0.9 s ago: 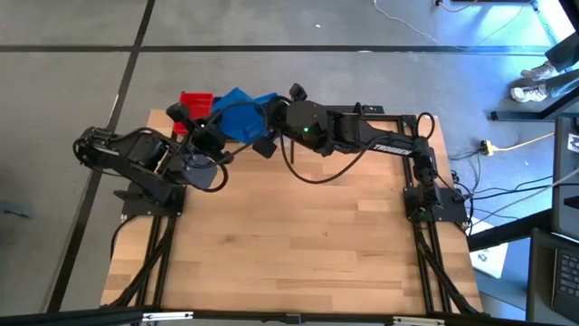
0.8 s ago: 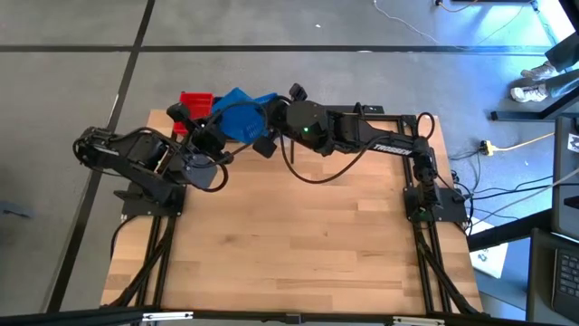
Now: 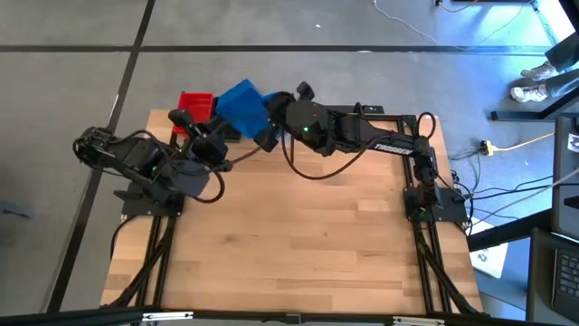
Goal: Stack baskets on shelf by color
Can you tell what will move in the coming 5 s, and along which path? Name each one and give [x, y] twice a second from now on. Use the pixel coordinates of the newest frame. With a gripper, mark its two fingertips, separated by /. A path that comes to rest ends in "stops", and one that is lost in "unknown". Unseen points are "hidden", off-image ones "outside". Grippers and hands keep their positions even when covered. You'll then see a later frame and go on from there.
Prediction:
blue plastic basket: [242, 108] [247, 102] [268, 96] [269, 102] [267, 109] [269, 114] [269, 117] stops
robot's left gripper: [224, 113]/[227, 118] [217, 114]/[221, 119] [196, 105]/[200, 111] [184, 106]/[187, 111] [185, 108]/[188, 113] [185, 108]/[188, 113] [185, 108]/[188, 113] [186, 114]/[186, 115] [196, 140]/[196, 140] [195, 152]/[195, 152] [187, 156]/[187, 156]
robot's right gripper: [263, 101]/[263, 101] [264, 95]/[264, 95] [283, 89]/[283, 89] [284, 93]/[284, 93] [280, 103]/[280, 103] [282, 107]/[283, 106] [274, 105]/[277, 104] [281, 115]/[281, 115] [329, 150]/[329, 150] [359, 157]/[359, 157] [380, 167]/[380, 167]

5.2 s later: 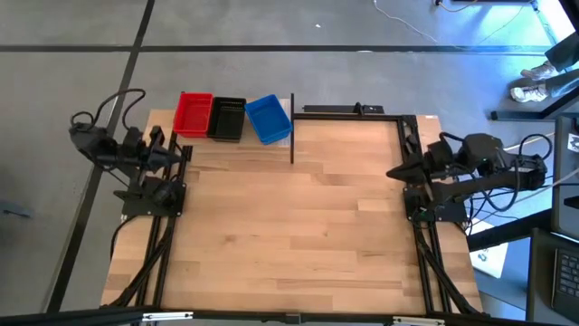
robot's left gripper: [183, 159]/[183, 159] [183, 169]/[183, 169] [192, 178]/[192, 178] [213, 193]/[213, 193] [215, 200]/[215, 200] [222, 207]/[222, 207] stops
robot's right gripper: [385, 175]/[385, 175] [398, 178]/[398, 178] [395, 187]/[395, 187] [376, 198]/[376, 198] [372, 200]/[372, 200] [374, 205]/[374, 205] [366, 203]/[366, 203] stops

